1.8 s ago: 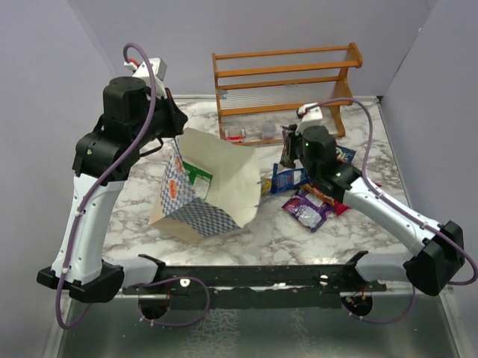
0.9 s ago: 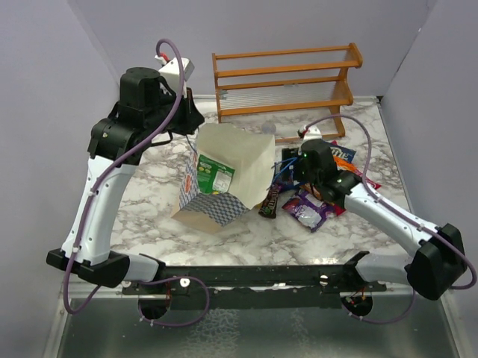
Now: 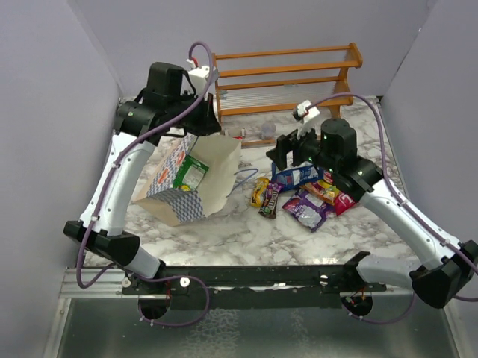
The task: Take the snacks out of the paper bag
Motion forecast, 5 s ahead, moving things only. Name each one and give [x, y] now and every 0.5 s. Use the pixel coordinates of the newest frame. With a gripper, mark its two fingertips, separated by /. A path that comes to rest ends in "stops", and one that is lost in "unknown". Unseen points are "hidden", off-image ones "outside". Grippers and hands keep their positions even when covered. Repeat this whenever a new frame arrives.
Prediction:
blue checkered paper bag: [191, 180] [203, 188] [213, 194] [226, 203] [224, 203] [222, 203] [223, 205] [223, 207] [220, 210] stops
robot's left gripper: [221, 128]/[221, 128] [253, 146]/[253, 146] [264, 149]/[264, 149] [291, 190]/[291, 190] [263, 173]/[263, 173] [288, 211]/[288, 211] [256, 179]/[256, 179] [259, 181]/[259, 181] [259, 175]/[259, 175] [261, 176]/[261, 176] [268, 179]/[268, 179]
robot's right gripper: [267, 153]/[285, 140] [242, 191]/[252, 174] [242, 199]/[253, 189] [253, 207]/[266, 203] [251, 207]/[264, 205] [259, 209]/[270, 207] [246, 214]/[255, 209] [252, 217]/[262, 202] [232, 212]/[236, 199] [219, 201]/[224, 188] [209, 194]/[215, 181]

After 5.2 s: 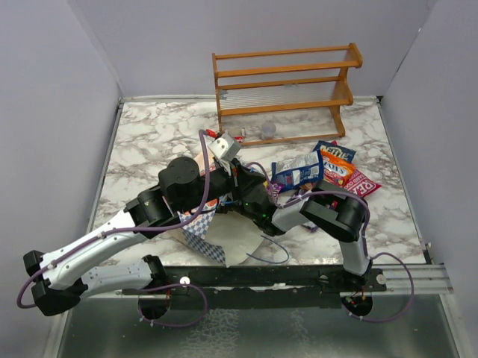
blue checkered paper bag: [220, 210] [220, 210] [214, 209] [211, 207] [208, 205] [215, 211] [217, 212] [217, 207] [209, 204] [207, 204] [213, 210]
robot's left gripper: [266, 178]/[266, 178] [264, 178]/[264, 178] [267, 179]/[267, 179] [267, 179]/[267, 179] [266, 179]/[266, 179] [255, 176]/[255, 176] [248, 174]/[248, 174] [263, 180]/[263, 180] [268, 180]/[268, 180] [262, 180]/[262, 180] [246, 175]/[246, 175]
robot's right gripper: [209, 198]/[216, 182] [203, 202]/[213, 179] [192, 202]/[202, 180] [189, 199]/[197, 184] [191, 195]/[192, 192] [201, 195]/[201, 194] [210, 197]/[211, 195] [197, 202]/[211, 180] [185, 197]/[197, 179] [191, 193]/[192, 192] [203, 195]/[203, 194]

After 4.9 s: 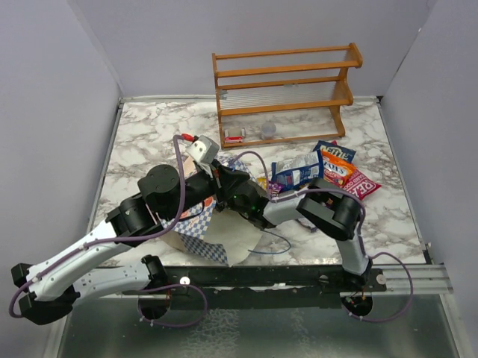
blue checkered paper bag: [213, 210] [214, 210] [215, 209] [209, 208] [205, 207] [206, 210] [207, 211] [207, 211] [205, 209] stops
robot's left gripper: [250, 175]/[250, 175] [242, 176]/[242, 176] [264, 187]/[264, 187] [262, 186]/[262, 186] [253, 184]/[253, 184] [237, 180]/[237, 180] [244, 178]/[244, 178] [265, 183]/[265, 183] [272, 187]/[272, 187] [263, 184]/[263, 184] [243, 184]/[243, 184]
robot's right gripper: [201, 196]/[201, 195] [209, 196]/[211, 192] [191, 210]/[203, 187] [179, 202]/[190, 185] [188, 194]/[189, 193] [204, 198]/[204, 197] [204, 212]/[208, 206] [186, 220]/[198, 210] [165, 223]/[179, 216] [168, 218]/[177, 213] [191, 218]/[192, 218]

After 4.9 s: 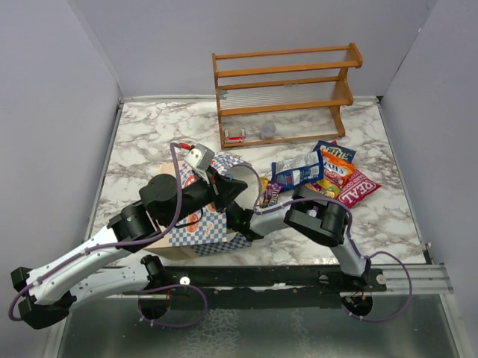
blue checkered paper bag: [203, 207] [204, 206] [207, 207] [213, 214] [218, 218] [217, 217] [211, 215] [208, 207] [186, 185] [181, 199] [191, 213]
green Fox's candy pouch: hidden hidden hidden hidden hidden [202, 215] [203, 211] [197, 201] hidden hidden hidden
robot's left gripper: [247, 184]/[247, 184] [235, 184]/[235, 184] [240, 185]/[240, 185] [266, 178]/[266, 178] [254, 170]/[254, 170] [232, 167]/[232, 167] [214, 155]/[214, 155] [212, 147]/[212, 147] [174, 109]/[174, 109] [261, 186]/[261, 186] [249, 186]/[249, 186]
robot's right gripper: [187, 219]/[187, 218] [202, 210]/[203, 209] [221, 199]/[226, 195] [237, 203]/[254, 190] [268, 205]/[291, 195] [270, 237]/[287, 233] [249, 232]/[250, 227] [254, 229]/[259, 220] [202, 196]/[210, 191] [229, 221]/[237, 220] [234, 224]/[242, 221]

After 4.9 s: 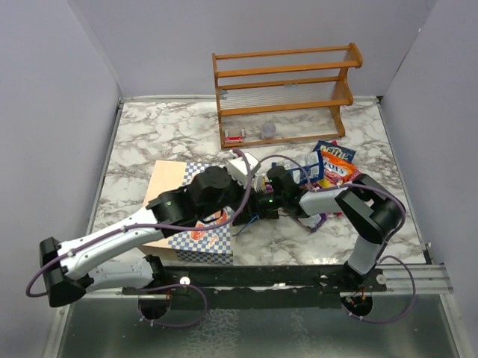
blue checkered paper bag: [190, 212] [196, 217] [198, 220] [200, 217] [198, 215] [193, 213] [201, 210] [207, 206] [195, 196] [227, 182] [222, 178]
green Fox's candy pouch: hidden hidden [207, 220] [212, 219] [212, 216] [208, 214] [217, 202] [227, 190] [250, 153] [312, 119] [317, 118]
robot's left gripper: [253, 189]/[253, 189] [216, 185]/[216, 185] [221, 184]/[221, 184] [233, 173]/[233, 173] [236, 172]/[236, 172] [236, 173]/[236, 173] [232, 171]/[232, 171] [228, 169]/[228, 169] [218, 158]/[218, 158] [231, 120]/[231, 120] [192, 139]/[192, 139]
robot's right gripper: [233, 224]/[241, 221] [238, 218]/[251, 211] [245, 206]/[259, 200] [222, 231]/[235, 232] [220, 230]/[231, 234] [210, 227]/[215, 229] [217, 216]/[218, 216] [238, 202]/[239, 202] [265, 171]/[266, 170] [318, 143]/[320, 142] [324, 142]/[325, 141]

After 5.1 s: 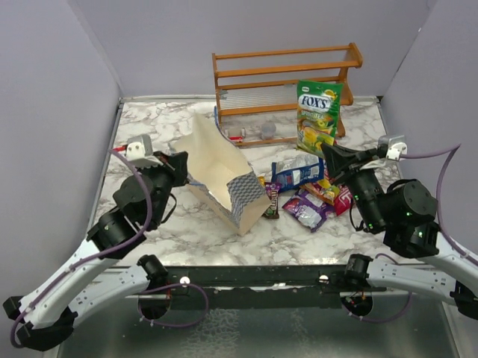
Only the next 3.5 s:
blue checkered paper bag: [220, 177] [216, 185] [214, 190] stops
green Fox's candy pouch: [318, 118] [298, 130] [277, 150] [269, 156] [277, 165] [273, 180] stops
robot's left gripper: [185, 152]/[185, 152] [169, 166]/[169, 166] [160, 174]/[180, 167] [131, 142]/[165, 135] [165, 109]/[203, 113] [179, 104]/[215, 110] [170, 100]/[207, 106] [140, 98]/[177, 100]
robot's right gripper: [322, 142]/[324, 141] [309, 146]/[311, 146] [288, 162]/[290, 162] [282, 162]/[283, 162] [284, 170]/[285, 170] [289, 175]/[306, 175] [343, 114]/[377, 109] [402, 114]/[445, 99]

